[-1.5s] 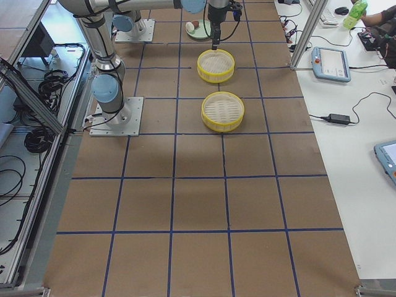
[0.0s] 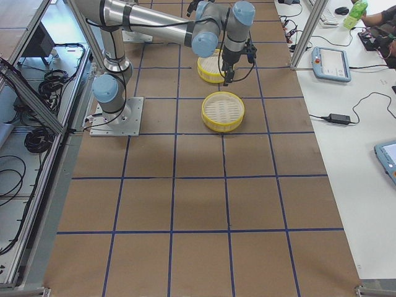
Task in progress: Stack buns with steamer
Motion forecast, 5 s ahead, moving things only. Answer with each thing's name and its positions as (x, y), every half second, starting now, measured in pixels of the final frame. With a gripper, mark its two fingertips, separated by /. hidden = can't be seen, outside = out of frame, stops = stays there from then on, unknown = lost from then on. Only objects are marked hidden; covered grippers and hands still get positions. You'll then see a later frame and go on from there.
yellow steamer basket: (223, 111) (223, 111) (223, 111) (223, 111) (225, 110) (226, 109) (230, 97) (230, 83) (226, 69) (222, 55) (220, 56)
white bun: hidden hidden (190, 27) (194, 30) (202, 35) (210, 40) hidden hidden hidden hidden hidden
left gripper: (188, 16)/(195, 18) (188, 20)/(195, 22) (187, 24)/(194, 26) (191, 28)/(198, 30) (200, 33)/(205, 35) (208, 38)/(212, 39) (207, 40)/(211, 41) stops
right gripper: (225, 86)/(229, 82) (226, 104)/(230, 100) (227, 121)/(230, 118) (228, 128)/(231, 125) (228, 126)/(231, 124) (229, 125)/(232, 123) (232, 113)/(234, 110) (230, 98)/(232, 95) (224, 82)/(225, 79) (218, 66)/(219, 64) (216, 67)/(217, 65)

